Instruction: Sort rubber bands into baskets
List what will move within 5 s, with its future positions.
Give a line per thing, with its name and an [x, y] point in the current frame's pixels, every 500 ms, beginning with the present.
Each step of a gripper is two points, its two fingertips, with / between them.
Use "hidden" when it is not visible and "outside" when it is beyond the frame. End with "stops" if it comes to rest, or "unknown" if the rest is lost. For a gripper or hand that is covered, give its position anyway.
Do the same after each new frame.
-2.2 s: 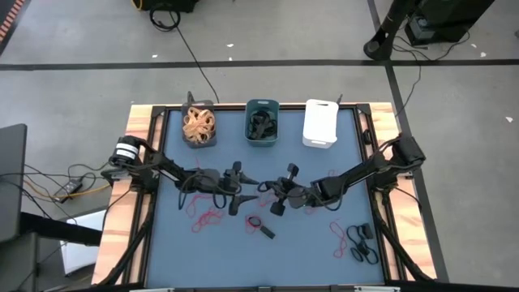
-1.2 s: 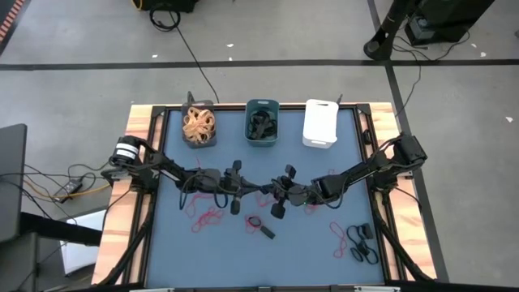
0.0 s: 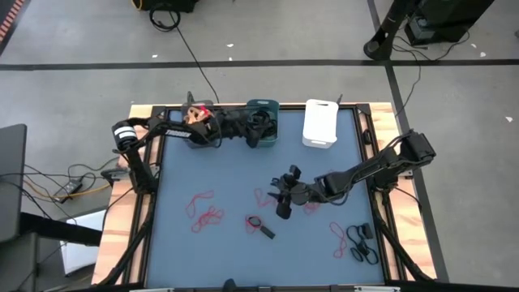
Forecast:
flat black rubber band: [267, 232] [267, 232] [267, 232] [267, 232] [268, 236] [269, 238] [268, 236] [266, 232] [263, 225] [261, 218] [260, 199]
robot's left gripper: [259, 124]/[262, 127] [254, 128]/[258, 134] [252, 162]/[253, 170] [254, 187]/[253, 197] [254, 189]/[254, 198] [254, 191]/[254, 200] [254, 188]/[254, 198] [254, 189]/[254, 198] [252, 211]/[248, 221] [259, 209]/[256, 220] [259, 213]/[259, 214]
robot's right gripper: [268, 194]/[271, 185] [259, 216]/[259, 207] [260, 218]/[260, 210] [269, 237]/[268, 229] [272, 239]/[272, 239] [272, 241]/[270, 234] [275, 249]/[270, 234] [270, 236]/[270, 235] [269, 222]/[268, 222] [266, 221]/[266, 220] [264, 219]/[264, 218]

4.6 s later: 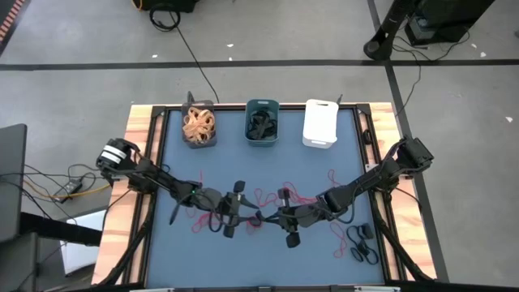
flat black rubber band: [260, 217] [260, 195] [260, 173] [259, 132] [258, 128] stops
robot's left gripper: [259, 210]/[257, 220] [259, 213]/[259, 213] [263, 176]/[263, 176] [257, 131]/[257, 131] [250, 120]/[255, 124] [246, 113]/[256, 120] [248, 119]/[257, 127] [251, 147]/[256, 158] [250, 165]/[253, 176] stops
robot's right gripper: [266, 220]/[266, 220] [264, 218]/[264, 215] [274, 202]/[278, 191] [267, 210]/[270, 199] [263, 216]/[264, 203] [263, 220]/[264, 208] [263, 223]/[264, 210] [260, 222]/[260, 212] [258, 231]/[258, 229] [261, 218]/[263, 208] [259, 236]/[257, 224]

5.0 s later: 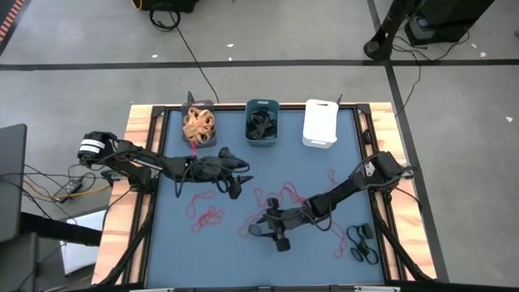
black rubber band loop: [255, 230] [254, 230] [254, 230] [261, 214] [261, 199] [260, 196] [261, 194] [259, 168] [256, 140] [257, 121] [264, 123]
robot's left gripper: [249, 166]/[253, 177] [249, 166]/[253, 177] [249, 171]/[252, 183] [250, 184]/[251, 197] [253, 189]/[252, 203] [258, 193]/[257, 199] [257, 194]/[257, 194] [259, 164]/[259, 164] [251, 125]/[252, 126] [251, 121]/[251, 121] [252, 120]/[257, 126]
robot's right gripper: [260, 236]/[257, 224] [259, 240]/[255, 223] [255, 237]/[253, 227] [257, 216]/[257, 215] [258, 198]/[259, 198] [258, 196]/[258, 196] [258, 195]/[258, 193] [276, 184]/[282, 173] [297, 191]/[301, 179] [301, 198]/[304, 188] [312, 195]/[316, 184]

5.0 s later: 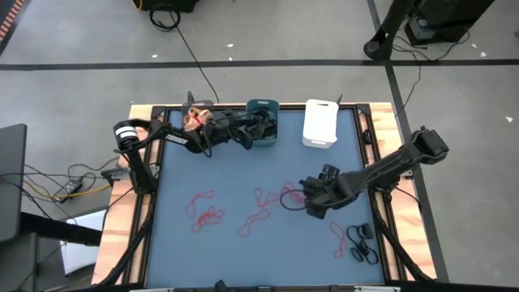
short black rubber band: [362, 232] [362, 232] hidden hidden hidden hidden [299, 191] [296, 190] [292, 188] [288, 185] [281, 155]
robot's left gripper: [252, 120]/[257, 126] [253, 119]/[261, 128] [269, 124]/[276, 137] [282, 155]/[284, 170] [278, 158]/[281, 173] [283, 171]/[284, 187] [285, 176]/[285, 193] [289, 182]/[289, 198] [290, 185]/[290, 196] [290, 191]/[290, 192] [282, 165]/[282, 166]
robot's right gripper: [312, 195]/[317, 184] [330, 210]/[334, 200] [346, 226]/[350, 217] [362, 229]/[366, 220] [363, 229]/[364, 225] [338, 212]/[338, 211] [310, 188]/[310, 188] [291, 179]/[291, 179] [287, 179]/[287, 178] [288, 181]/[289, 178] [308, 187]/[315, 175]

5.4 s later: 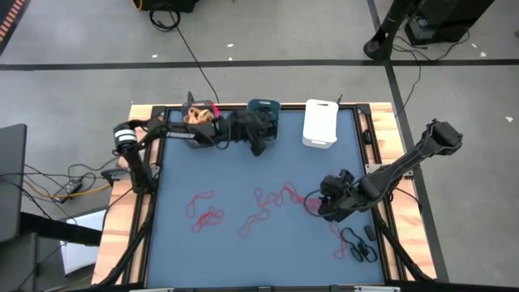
short black rubber band: [370, 233] [370, 233] [370, 233] [370, 233] [370, 233] hidden hidden hidden [308, 180] [293, 174] [287, 173]
robot's left gripper: [266, 133]/[267, 134] [260, 124]/[261, 126] [257, 122]/[263, 130] [268, 138]/[272, 149] [277, 148]/[280, 160] [278, 150]/[281, 162] [278, 150]/[281, 162] [287, 160]/[287, 173] [290, 168]/[290, 182] [293, 169]/[293, 183] [293, 174]/[293, 179]
robot's right gripper: [320, 199]/[326, 189] [323, 203]/[328, 195] [336, 215]/[342, 204] [355, 226]/[360, 216] [364, 233]/[369, 222] [368, 236]/[372, 228] [361, 232]/[362, 231] [326, 199]/[326, 199] [311, 173]/[311, 172] [289, 170]/[290, 170] [287, 168]/[287, 167]

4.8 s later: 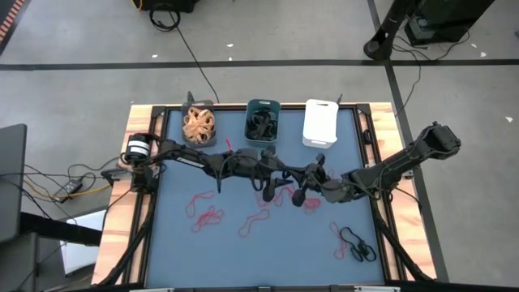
short black rubber band: [286, 173] [288, 173] [281, 155] [275, 139] [271, 127] [269, 127] stops
robot's left gripper: [293, 171]/[293, 182] [292, 175]/[292, 175] [286, 164]/[286, 164] [273, 136]/[273, 136] [265, 129]/[265, 130] [261, 125]/[267, 132] [258, 122]/[265, 128] [260, 123]/[266, 128] [264, 130]/[268, 137] [270, 133]/[273, 141] [272, 144]/[272, 155]
robot's right gripper: [286, 169]/[287, 168] [287, 169]/[289, 166] [292, 172]/[300, 161] [304, 193]/[311, 183] [314, 204]/[320, 195] [319, 210]/[324, 201] [327, 220]/[332, 211] [340, 228]/[344, 221] [349, 235]/[354, 229] [349, 235]/[355, 229] [349, 235]/[352, 232]

